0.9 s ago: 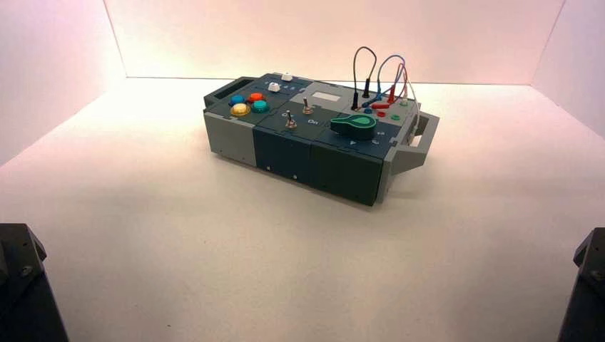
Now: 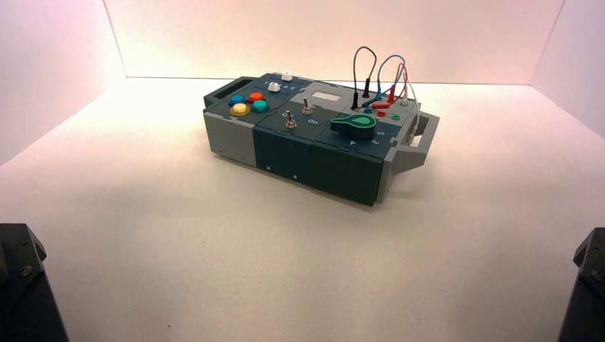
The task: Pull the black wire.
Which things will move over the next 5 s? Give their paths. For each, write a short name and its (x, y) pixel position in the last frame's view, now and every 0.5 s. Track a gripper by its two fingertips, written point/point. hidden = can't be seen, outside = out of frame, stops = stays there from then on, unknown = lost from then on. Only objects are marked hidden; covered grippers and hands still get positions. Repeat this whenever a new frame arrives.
robot's left gripper: outside outside (136, 18)/(136, 18) (162, 30)/(162, 30) (182, 21)/(182, 21) (196, 7)/(196, 7) (203, 27)/(203, 27) stops
robot's right gripper: outside outside outside (389, 21)/(430, 13) (374, 55)/(412, 45) (358, 80)/(394, 68) (348, 90)/(383, 78) (344, 101)/(376, 89) (354, 96)/(360, 94) (357, 93)/(358, 93) (358, 73)/(359, 72)

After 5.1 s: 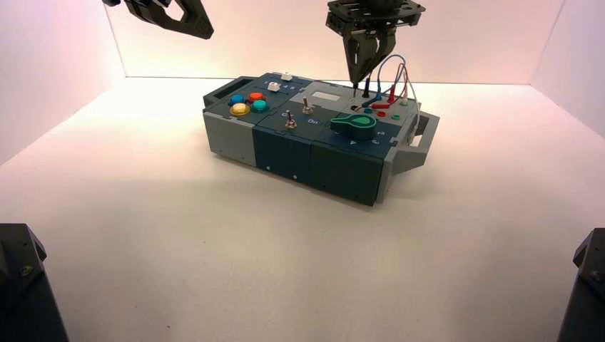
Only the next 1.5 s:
robot's left gripper: (203, 32)/(204, 32) (204, 31)/(204, 31) (201, 31)/(201, 31) (179, 33)/(179, 33)
robot's right gripper: (356, 73)/(357, 73) (332, 67)/(373, 59) (349, 53)/(391, 45) (359, 63)/(398, 49)

